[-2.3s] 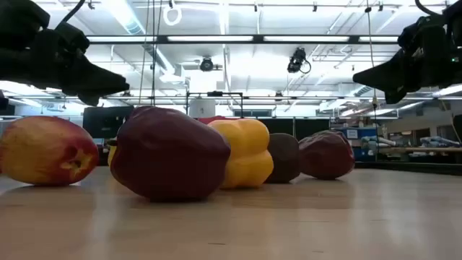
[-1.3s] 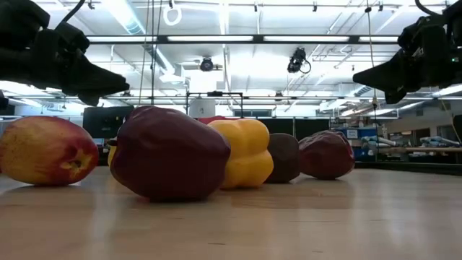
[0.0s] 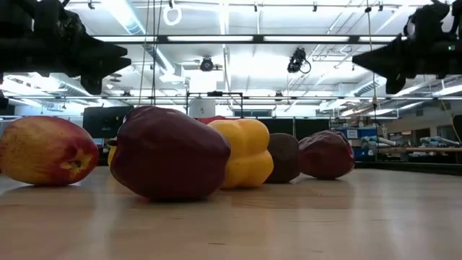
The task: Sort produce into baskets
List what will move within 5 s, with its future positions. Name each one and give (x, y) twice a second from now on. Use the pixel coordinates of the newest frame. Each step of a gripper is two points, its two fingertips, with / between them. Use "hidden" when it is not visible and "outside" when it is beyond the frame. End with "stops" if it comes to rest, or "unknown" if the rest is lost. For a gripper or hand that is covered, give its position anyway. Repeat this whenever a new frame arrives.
small yellow fruit: (124, 158) (124, 158) (124, 158) (123, 157) (123, 146) (161, 121) (217, 104) hidden hidden hidden hidden
robot's left gripper: (131, 62)/(128, 53) (134, 92)/(138, 85) (130, 106)/(138, 103) (130, 143)/(135, 149) (126, 152)/(129, 156) (166, 107)/(175, 107) (230, 114)/(242, 114) (216, 148)/(228, 152) (209, 144)/(227, 149) (222, 122)/(236, 128) (242, 111)/(234, 101)
robot's right gripper: (351, 59)/(351, 60) (345, 78)/(347, 84) (337, 99)/(348, 119) (333, 102)/(342, 125) (331, 105)/(343, 129) (329, 109)/(343, 130) (324, 94)/(333, 116) (327, 118)/(340, 140) stops

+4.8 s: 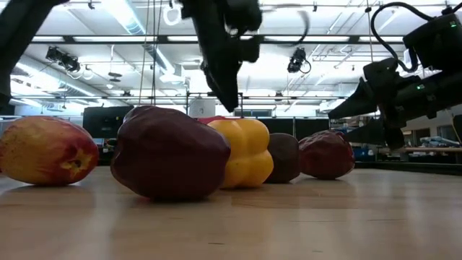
yellow bell pepper: (238, 154) (238, 154) (238, 154) (243, 147) (250, 120) (238, 122) (235, 135) (235, 135) (235, 136) (236, 141) (237, 147)
brown kiwi: (278, 158) (278, 158) (278, 158) (281, 158) (289, 157) stops
wrinkled dark red fruit: (325, 155) (325, 155) (325, 155) (326, 155) (331, 155) (336, 155) stops
robot's left gripper: (232, 113)/(235, 108) (246, 106)/(247, 88) (239, 132)/(247, 123) (233, 155)/(240, 157) (252, 117)/(263, 115) (232, 124)/(244, 125) (230, 141)/(242, 142) (226, 139)/(239, 143) (230, 136)/(244, 140) (226, 142)/(242, 142) (234, 122)/(251, 123)

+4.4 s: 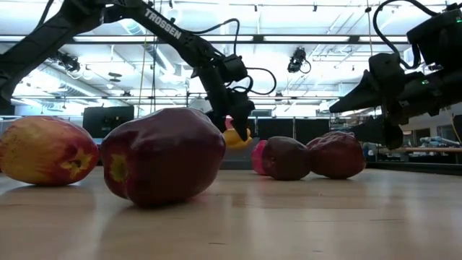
yellow bell pepper: (236, 140) (237, 146) (238, 151) stops
red bell pepper: (269, 157) (269, 157) (269, 157) (269, 157) (269, 157) (269, 157) (269, 157) (267, 157) (263, 156) (270, 143) (308, 93)
robot's left gripper: (228, 141)/(244, 141) (232, 127)/(249, 129) (230, 112)/(243, 114) (222, 70)/(236, 65) (171, 92)/(172, 93) (156, 114)/(157, 111) (164, 124)/(167, 127) (149, 124)/(149, 133) (161, 118)/(165, 124) (163, 117)/(167, 123) (170, 113)/(177, 116)
robot's right gripper: (330, 111)/(338, 137) (330, 111)/(338, 137) (332, 111)/(339, 137) (337, 89)/(338, 122) (339, 85)/(340, 118) (322, 72)/(323, 101) (256, 108)/(275, 117) (262, 162)/(285, 165) (256, 157)/(273, 159) (263, 155)/(270, 155) (337, 65)/(340, 74)

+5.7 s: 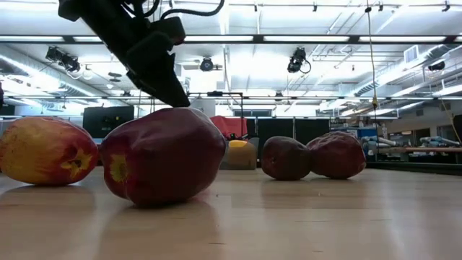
red bell pepper: hidden hidden hidden hidden (259, 102) (379, 36) (453, 4) hidden hidden hidden hidden
robot's left gripper: (182, 108)/(189, 107) (183, 107)/(189, 106) (186, 119)/(183, 123) (192, 157)/(188, 164) (256, 92)/(262, 83) (379, 45)/(405, 17) outside outside outside (437, 33)/outside (307, 96)/(326, 85)
robot's right gripper: outside outside outside outside outside outside (461, 26)/(454, 35) (455, 27)/(449, 36) (456, 27)/(451, 37) (451, 27)/(445, 35) outside

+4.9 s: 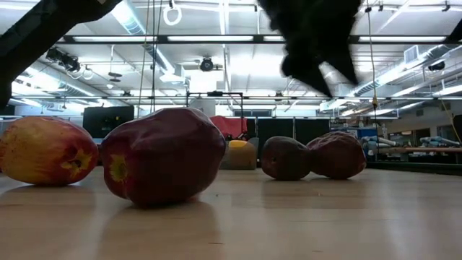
red bell pepper: hidden hidden hidden hidden hidden (230, 119) (315, 38) (437, 20) hidden hidden hidden
robot's left gripper: (331, 96)/(355, 84) (237, 76)/(248, 73) (200, 104)/(207, 105) (172, 145)/(181, 144) (169, 167)/(178, 166) (235, 130)/(244, 120) (325, 60)/(341, 24) (460, 31)/outside outside outside outside
robot's right gripper: outside/(458, 40) outside outside outside outside (446, 69)/(452, 68) (426, 40)/(433, 49) (417, 34)/(426, 45) (406, 21)/(414, 35) (404, 20)/(412, 34) (410, 25)/(417, 38)

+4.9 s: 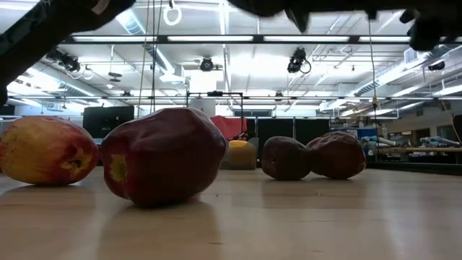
robot's left gripper: outside outside outside outside outside outside outside (128, 45)/(127, 39) (125, 116)/(118, 119) (151, 142)/(148, 143) (176, 161)/(175, 163)
robot's right gripper: (404, 23)/(411, 36) outside outside outside outside outside outside (276, 33)/(272, 40) (195, 100)/(205, 109) (173, 118)/(189, 129) (194, 142)/(210, 146)

